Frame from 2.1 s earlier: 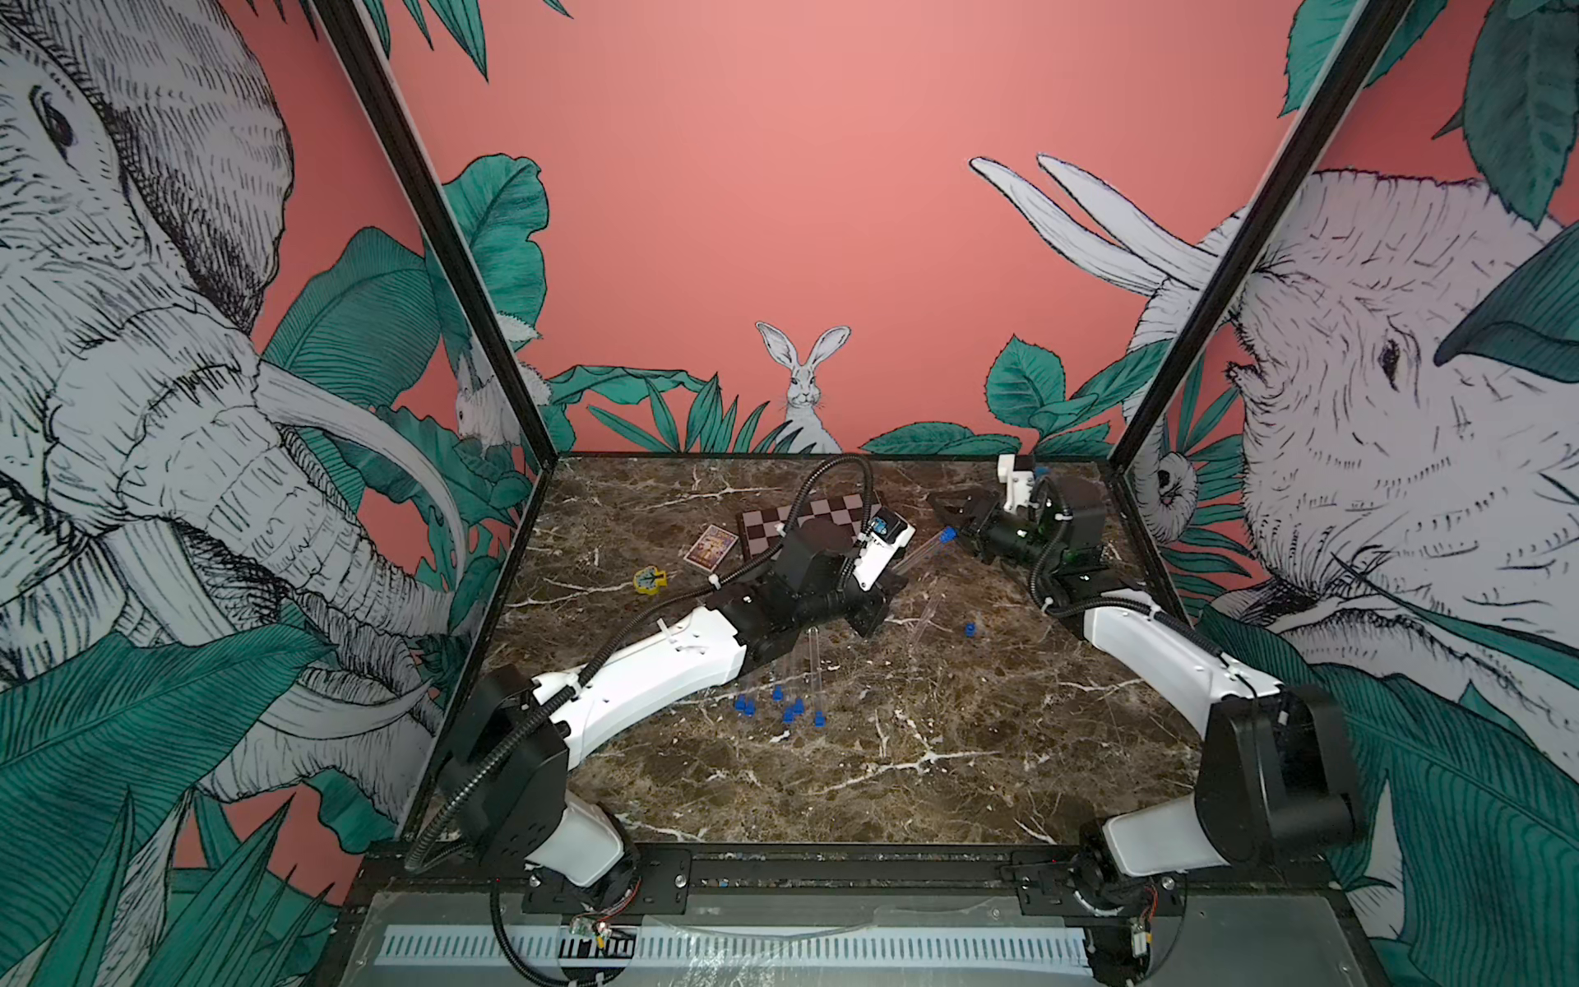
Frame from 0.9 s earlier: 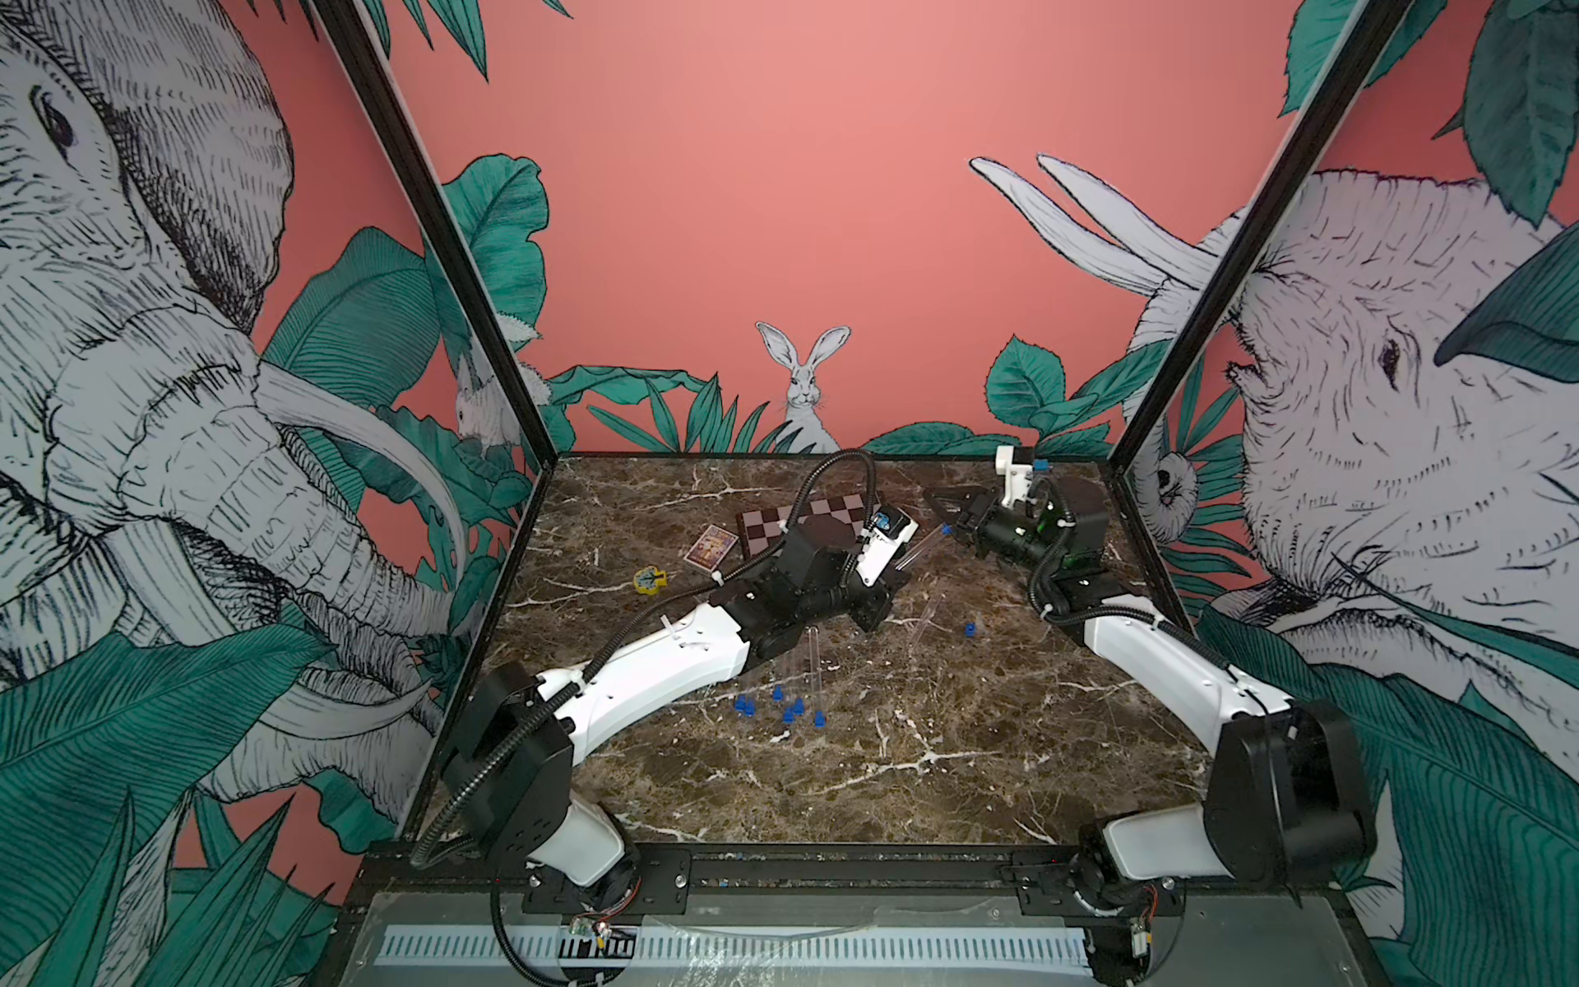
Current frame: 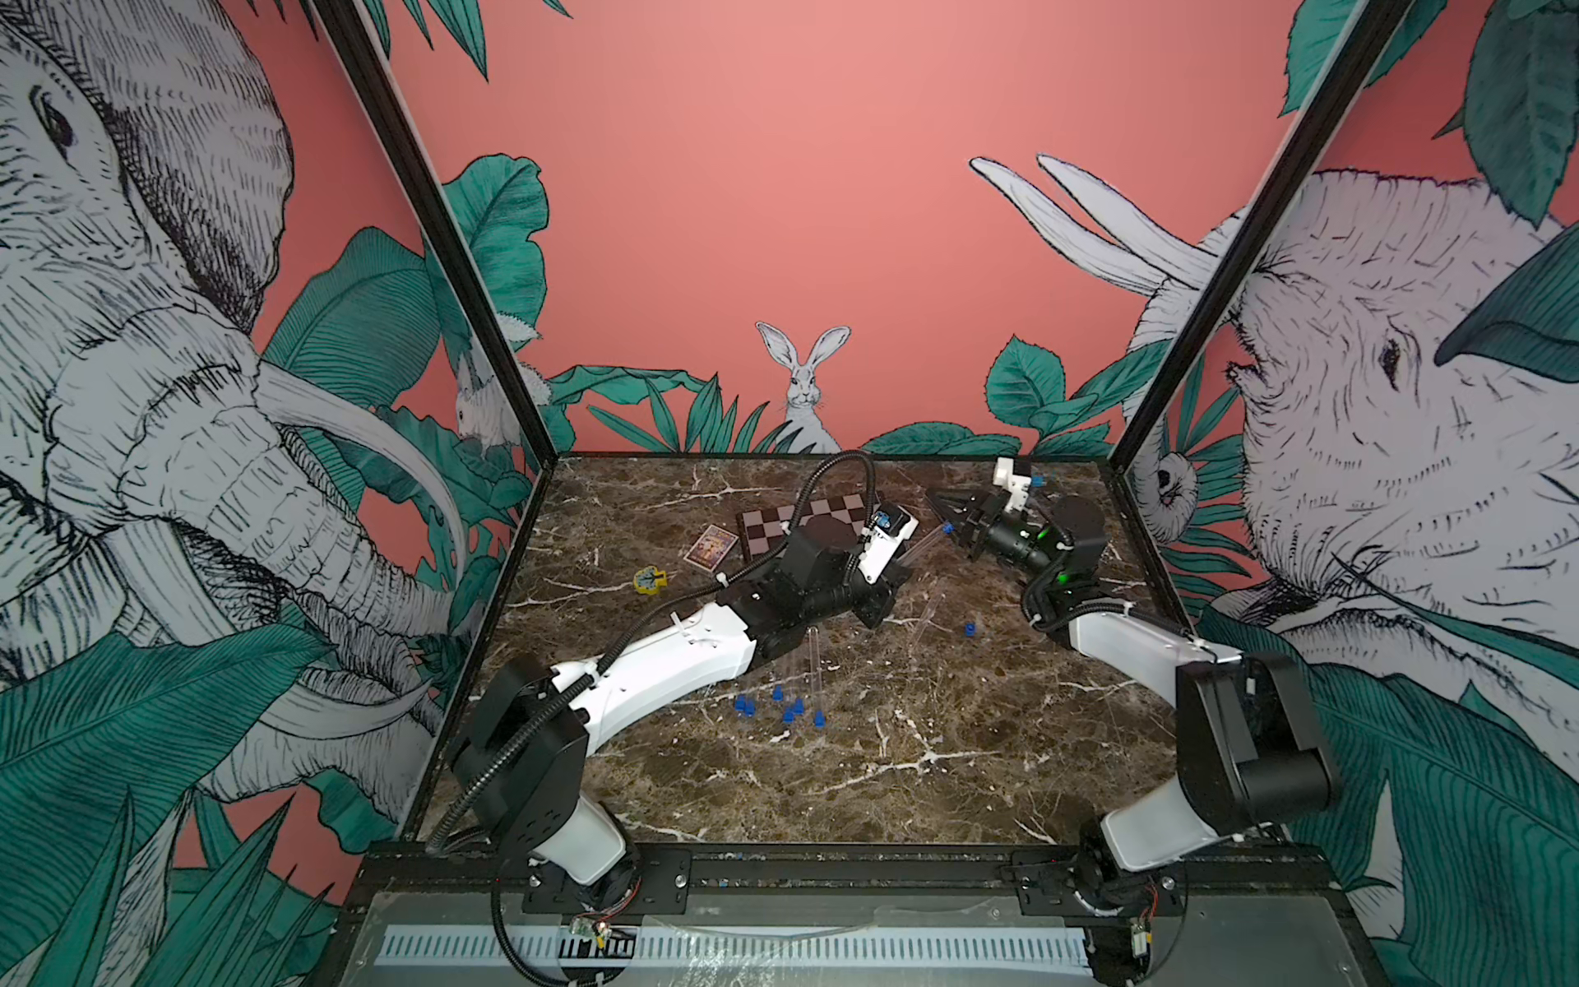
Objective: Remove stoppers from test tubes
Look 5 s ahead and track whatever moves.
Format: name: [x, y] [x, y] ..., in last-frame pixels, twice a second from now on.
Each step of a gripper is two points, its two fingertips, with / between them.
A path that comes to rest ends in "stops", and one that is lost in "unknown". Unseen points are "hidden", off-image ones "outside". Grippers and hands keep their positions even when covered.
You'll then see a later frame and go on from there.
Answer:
right gripper: [943, 506]/[952, 528] [959, 510]/[967, 531] [985, 507]/[992, 528] [1028, 485]/[1032, 510] [983, 502]/[983, 527] [961, 507]/[963, 532] [939, 511]/[943, 538] [935, 518]/[940, 543] [938, 521]/[943, 545] [950, 508]/[955, 531] [945, 500]/[952, 524]

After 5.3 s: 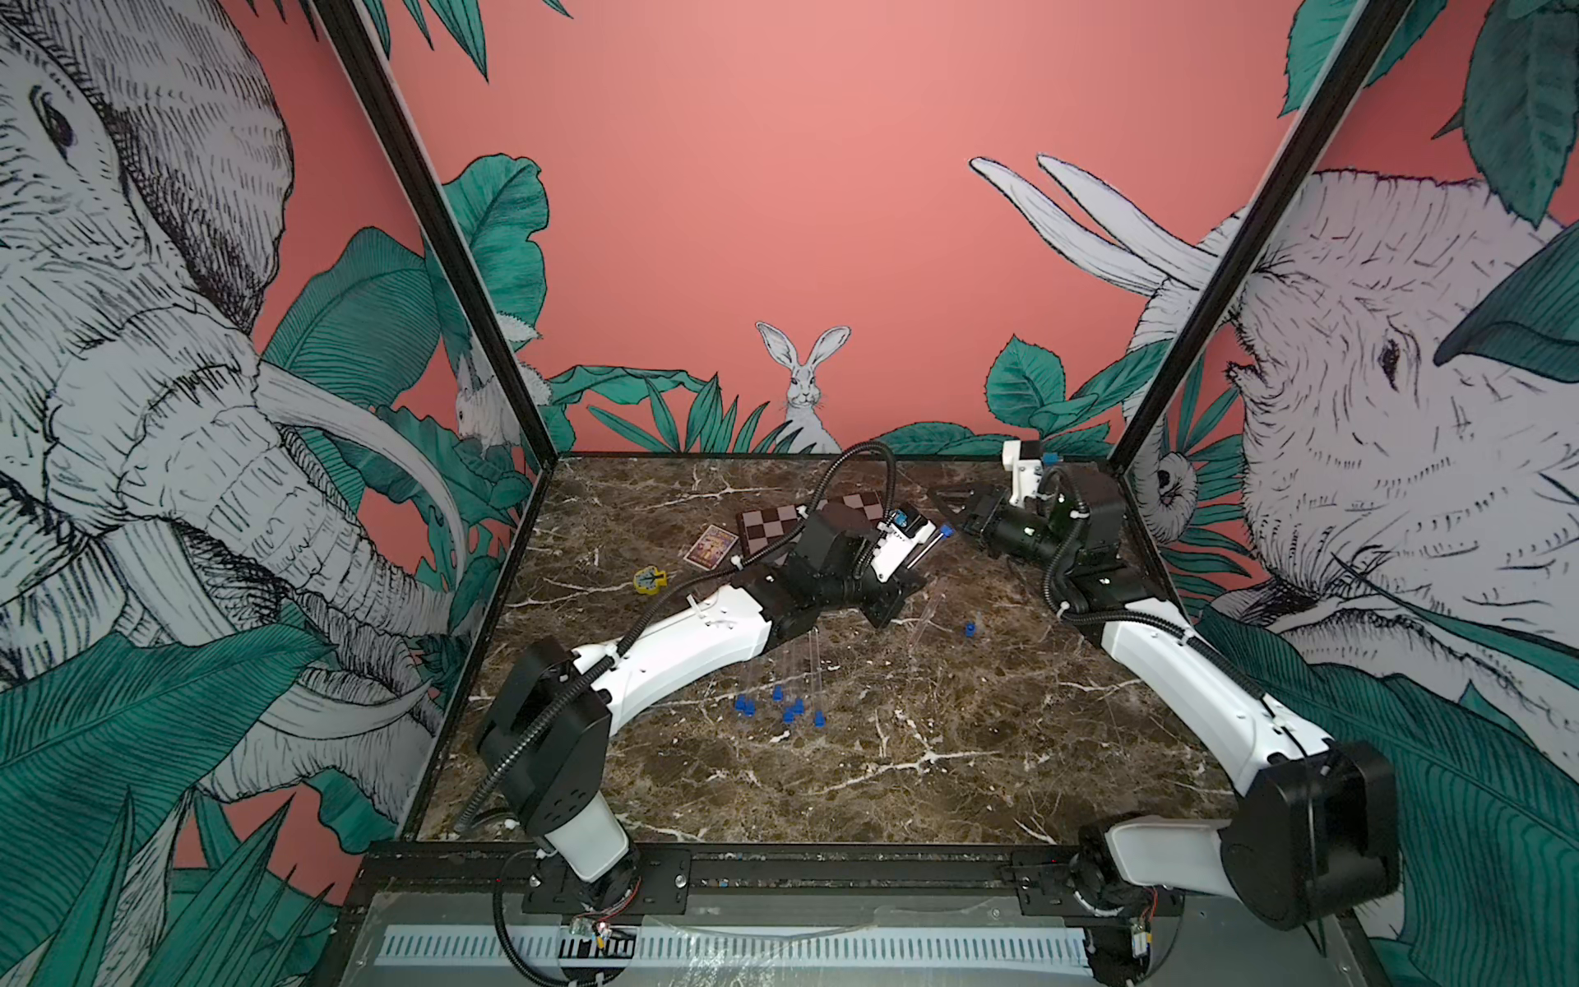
right gripper: [943, 496]/[950, 521] [931, 494]/[940, 521] [924, 499]/[936, 524] [930, 515]/[939, 535] [935, 525]/[940, 538] [937, 522]/[942, 536] [936, 517]/[941, 532] [936, 514]/[941, 529] [938, 511]/[942, 526] [954, 541]/[959, 555] [972, 573]/[977, 586]

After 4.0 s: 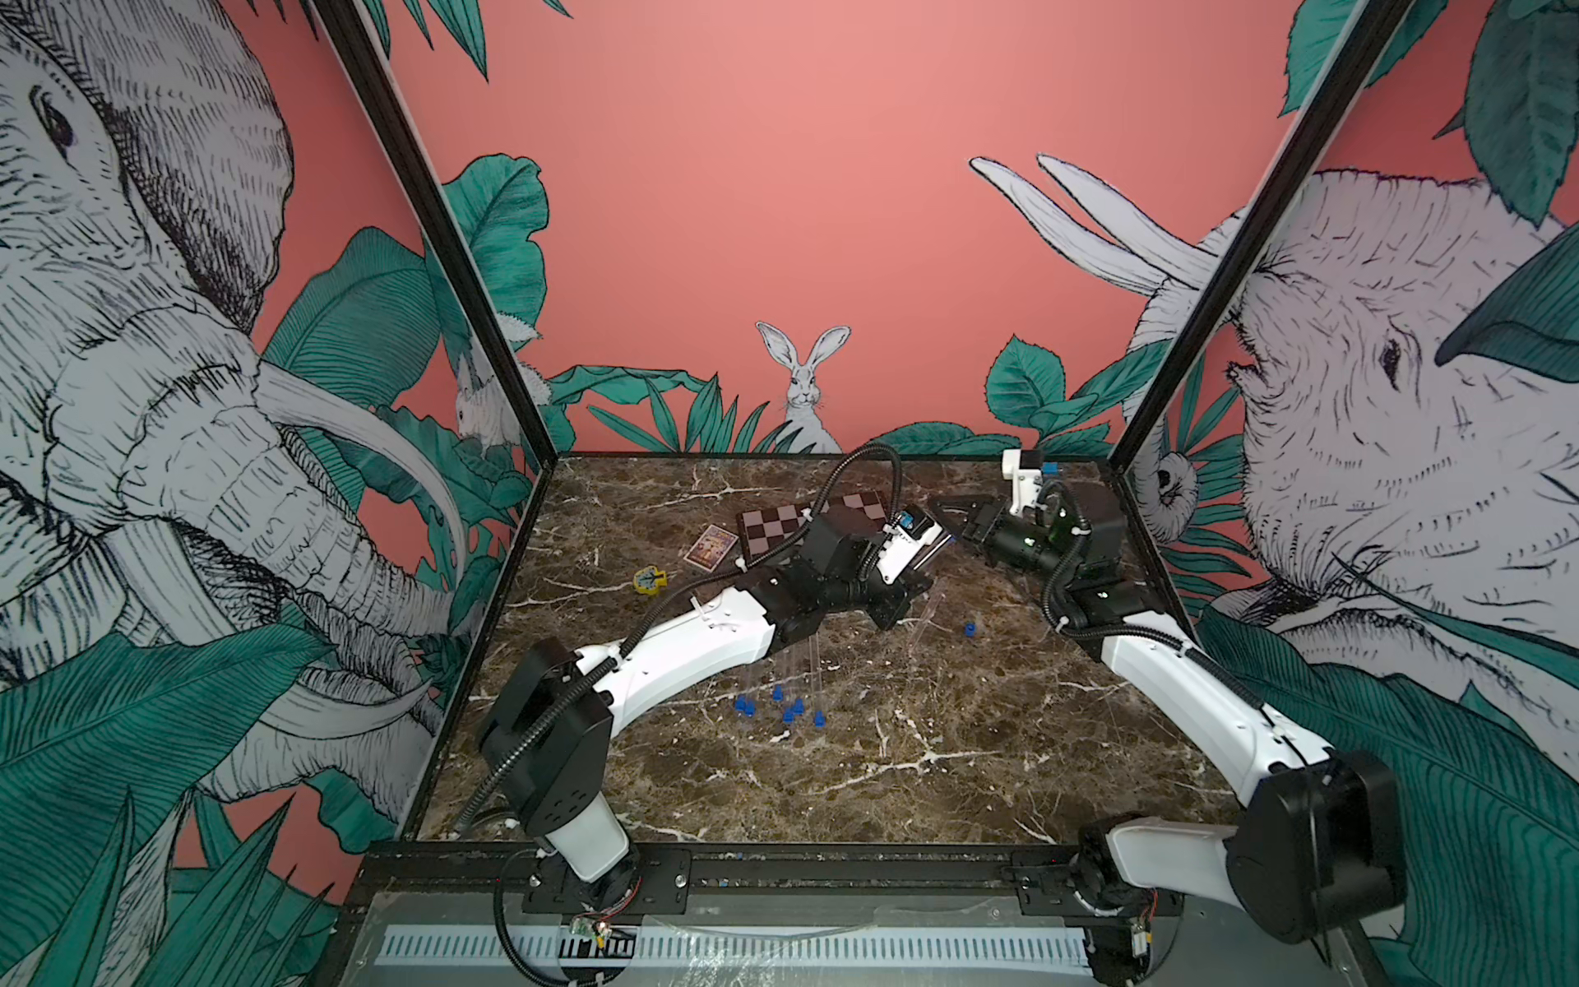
right gripper: [938, 511]/[943, 526] [956, 543]/[961, 557] [974, 575]/[979, 588] [981, 602]/[987, 614] [971, 619]/[980, 632] [969, 622]/[979, 634] [966, 622]/[979, 634] [965, 622]/[979, 634] [965, 621]/[981, 633] [969, 613]/[989, 623] [1007, 559]/[1024, 572]

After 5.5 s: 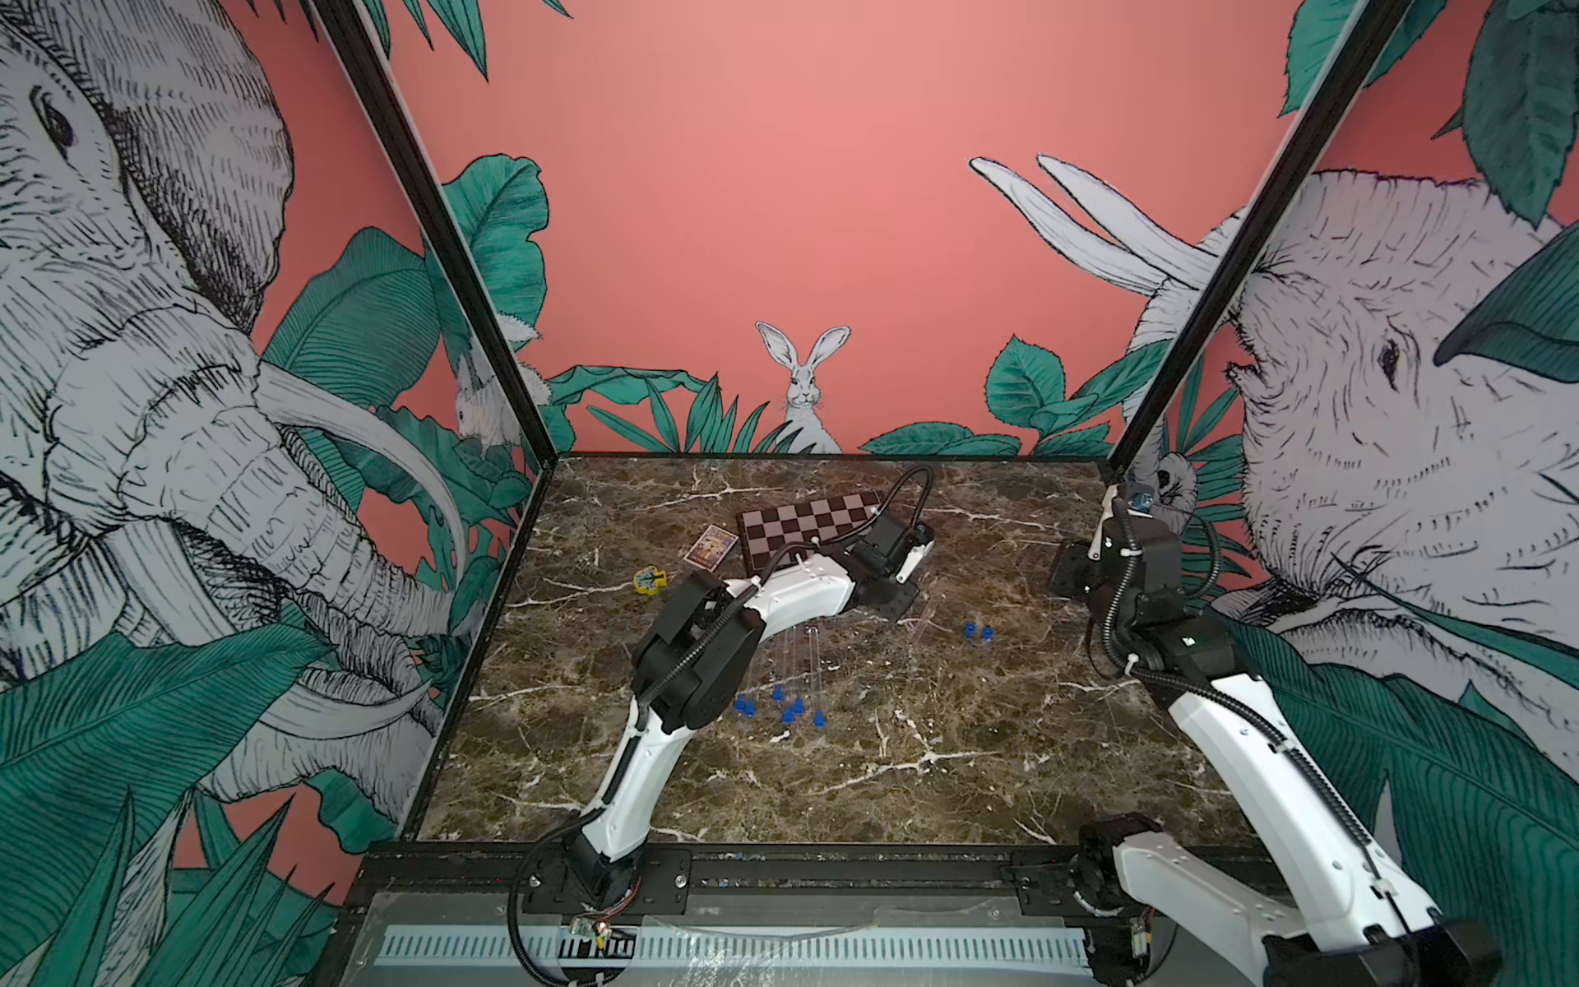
left gripper: [923, 605]/[910, 597] [923, 611]/[907, 605] [923, 618]/[904, 613] [924, 611]/[904, 605] [926, 601]/[905, 592] [913, 587]/[892, 576] [842, 570]/[822, 559] [782, 593]/[760, 586] [757, 600]/[735, 595] stops
right gripper: [1054, 575]/[1071, 587] [1048, 579]/[1065, 592] [1042, 584]/[1060, 596] [1040, 586]/[1057, 598] [1038, 587]/[1055, 599] [1021, 589]/[1038, 603] [941, 611]/[956, 634] [845, 675]/[864, 697] [802, 669]/[826, 679] stops

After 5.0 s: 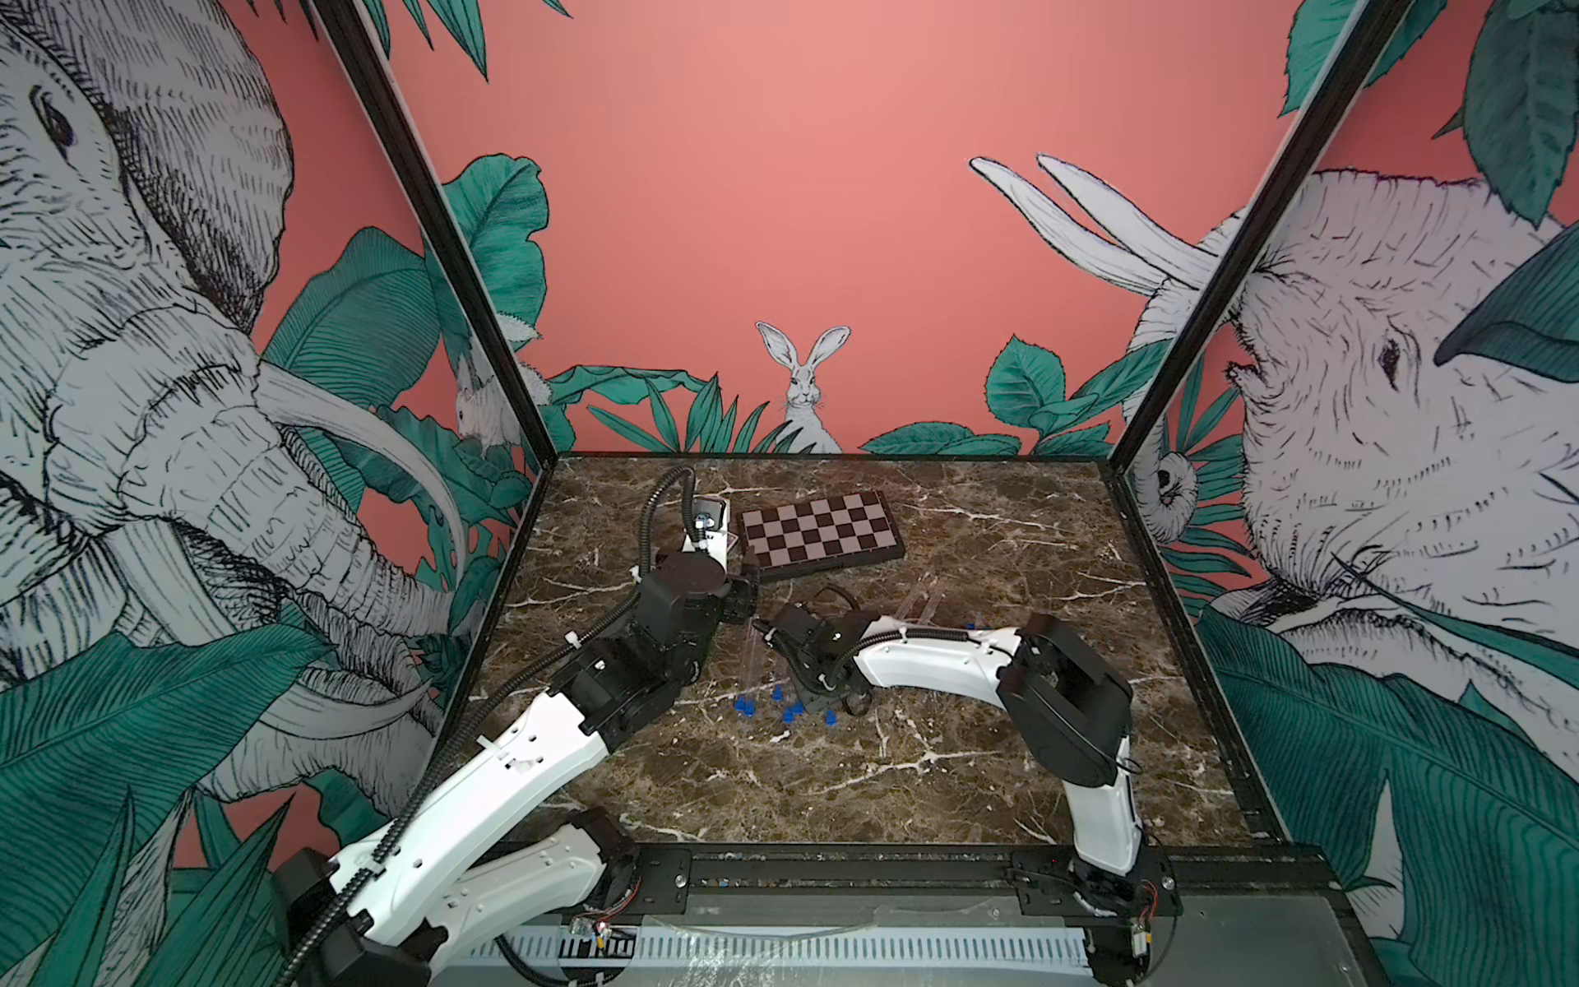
clear test tube with blue stopper: [812, 676] [847, 651] [874, 619] [898, 591] [923, 563] [890, 587] [887, 602] [892, 610] [893, 614] [901, 590] [910, 560]
left gripper: [755, 602]/[733, 597] [763, 602]/[741, 597] [804, 613]/[784, 602] [850, 627]/[834, 610] [896, 642]/[883, 617] [892, 637]/[879, 613] [899, 635]/[884, 610] [903, 630]/[888, 613] [901, 625]/[888, 618] [906, 605]/[894, 597] [913, 580]/[902, 568]
right gripper: [802, 674]/[817, 671] [839, 657]/[854, 653] [868, 625]/[881, 620] [894, 596]/[906, 591] [920, 568]/[930, 563] [889, 594]/[899, 587] [885, 604]/[895, 596] [888, 607]/[898, 599] [886, 609]/[900, 600] [912, 589]/[926, 590] [945, 563]/[959, 577]

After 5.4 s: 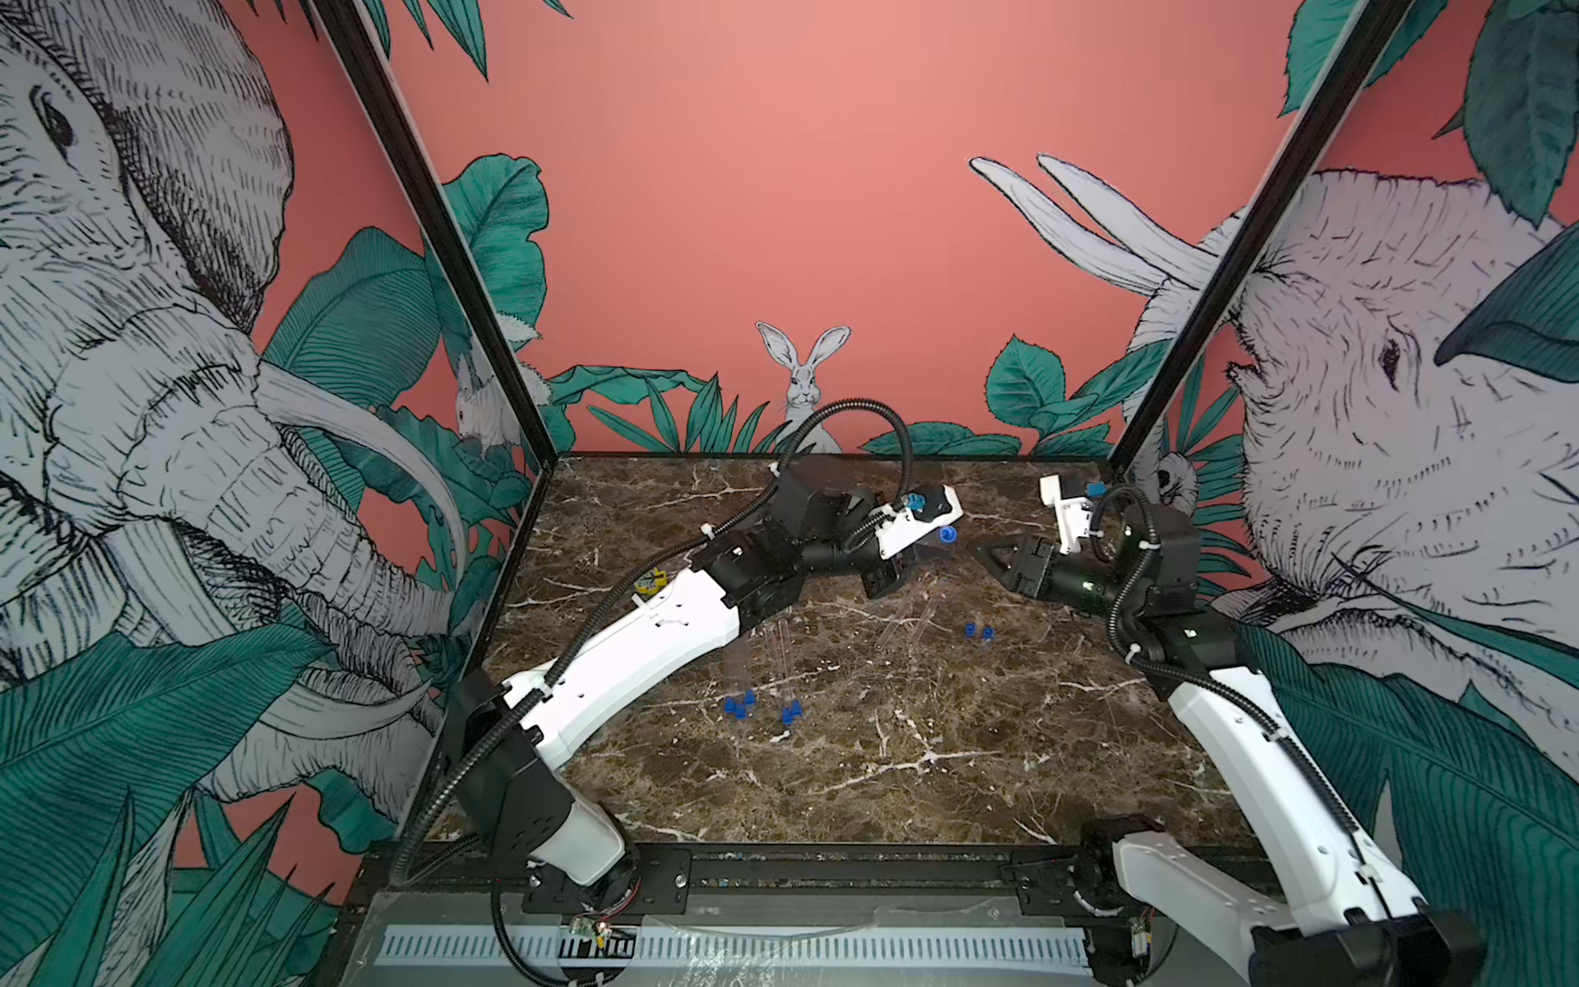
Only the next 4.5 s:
clear test tube with blue stopper: [918, 535] [918, 521] [918, 523] [918, 531] [915, 538] [913, 543] [901, 555] [915, 545] [957, 545] [952, 555]
left gripper: [918, 560]/[908, 545] [938, 543]/[918, 528] [935, 548]/[915, 531] [930, 555]/[910, 538] [933, 558]/[910, 543] [930, 558]/[908, 543] [928, 560]/[905, 545] [933, 585]/[908, 563] [898, 582]/[878, 568] [955, 592]/[930, 575]
right gripper: [972, 543]/[984, 568] [960, 543]/[967, 568] [940, 526]/[947, 553] [918, 521]/[930, 550] [925, 508]/[938, 533] [925, 513]/[935, 531] [920, 521]/[930, 535] [940, 508]/[950, 523] [989, 501]/[994, 518] [979, 513]/[987, 531]

